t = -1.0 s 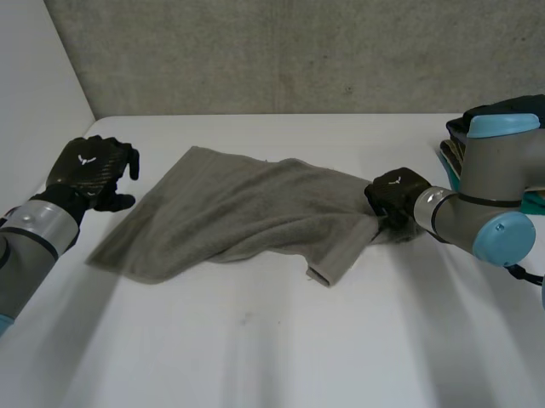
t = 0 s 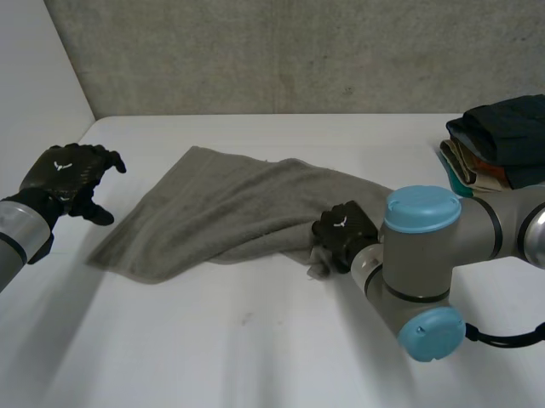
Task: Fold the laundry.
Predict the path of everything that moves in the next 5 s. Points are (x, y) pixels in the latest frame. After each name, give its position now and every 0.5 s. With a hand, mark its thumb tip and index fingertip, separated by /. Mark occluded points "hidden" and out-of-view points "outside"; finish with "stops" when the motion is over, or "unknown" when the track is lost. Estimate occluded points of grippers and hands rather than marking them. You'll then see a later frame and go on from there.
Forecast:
gray towel: (247, 212) (244, 210) (247, 210) (254, 209) (263, 191) (278, 106) (291, 50) (294, 109) (296, 168) (298, 197) (304, 239)
left robot hand: (111, 221)/(123, 171) (109, 268)/(128, 227) (128, 277)/(147, 241) (138, 253)/(150, 229) (146, 235)/(152, 219) outside outside outside (162, 183)/(164, 171) (161, 196)/(165, 183) (157, 252)/(166, 236)
right robot hand: (330, 258)/(318, 242) (345, 217)/(335, 196) (348, 220)/(338, 201) (352, 222)/(342, 203) (355, 223)/(346, 204) outside outside outside (422, 257)/(418, 227) (432, 242)/(428, 219) (459, 263)/(441, 245)

